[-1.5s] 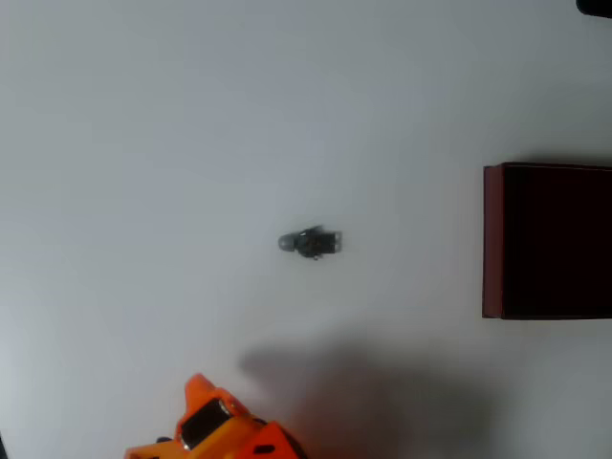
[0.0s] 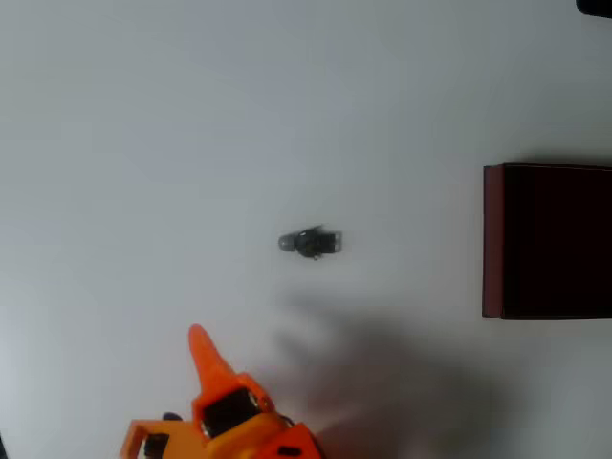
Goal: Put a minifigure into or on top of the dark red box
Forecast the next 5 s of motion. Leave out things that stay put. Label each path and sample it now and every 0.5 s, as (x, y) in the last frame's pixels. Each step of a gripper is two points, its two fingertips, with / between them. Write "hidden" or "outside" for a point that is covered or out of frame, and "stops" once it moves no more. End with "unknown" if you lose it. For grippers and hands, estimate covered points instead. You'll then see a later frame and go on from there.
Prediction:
dark minifigure: (311, 242) (311, 242) (311, 242) (311, 242) (311, 242) (311, 242) (311, 242) (309, 243) hidden (377, 258) (433, 246)
orange gripper: (196, 326)/(215, 377) (230, 278)/(246, 339) (294, 238)/(301, 301) (306, 215)/(311, 278) (312, 212)/(316, 271) (317, 210)/(319, 264) (322, 210)/(320, 258) (319, 236)/(319, 257) (319, 241)/(319, 258) (384, 250)/(381, 267) (452, 239)/(442, 260)

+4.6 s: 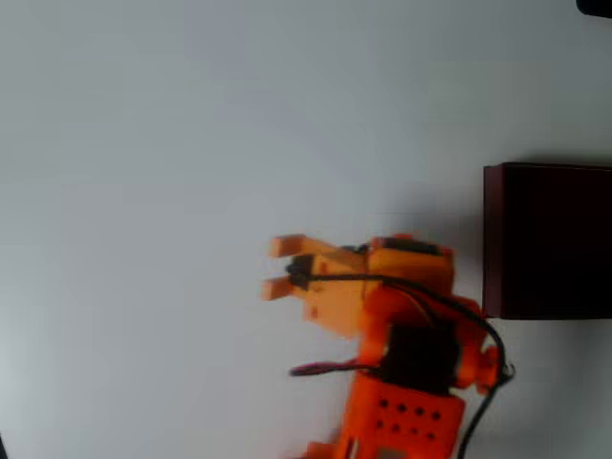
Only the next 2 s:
dark minifigure: (377, 258) (447, 242) (518, 227) (560, 217) (560, 217)
orange gripper: (397, 251)/(393, 269) (466, 236)/(454, 258) (534, 221)/(516, 248) (478, 242)/(466, 276) (233, 320)/(250, 360)

